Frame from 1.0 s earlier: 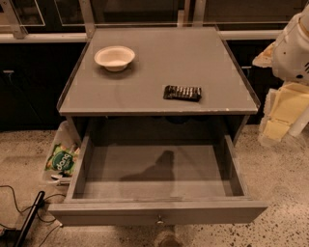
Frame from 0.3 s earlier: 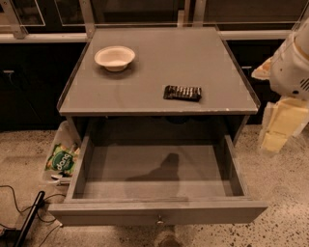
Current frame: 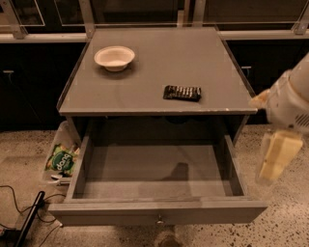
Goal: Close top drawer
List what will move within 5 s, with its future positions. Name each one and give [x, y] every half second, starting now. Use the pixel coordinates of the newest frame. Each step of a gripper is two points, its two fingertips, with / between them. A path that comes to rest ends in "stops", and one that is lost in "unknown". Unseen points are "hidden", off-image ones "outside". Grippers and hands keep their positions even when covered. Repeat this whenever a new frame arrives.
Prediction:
gray wooden drawer: [158, 177] [158, 177] [158, 177] [158, 177] [158, 177] [158, 177] [158, 175] [158, 174] [158, 172] [158, 160] [157, 149]
robot gripper with yellow fingers: [250, 103]/[263, 182] [240, 155]/[248, 206] [232, 195]/[233, 206] [222, 204]/[223, 214] [211, 213]/[212, 221] [202, 219]/[204, 226] [199, 218]/[202, 231] [198, 213]/[202, 236] [197, 209]/[203, 242] [196, 184]/[206, 228] [195, 162]/[197, 189]

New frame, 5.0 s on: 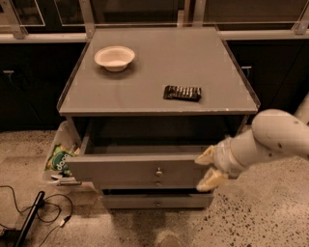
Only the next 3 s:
gray wooden drawer: [157, 149] [157, 141] [157, 138] [157, 137] stops
robot gripper with yellow fingers: [195, 162]/[197, 189] [195, 149]/[196, 165] [196, 144]/[198, 176] [198, 141]/[202, 183] [201, 137]/[207, 190] [208, 137]/[218, 202] [225, 143]/[243, 223]

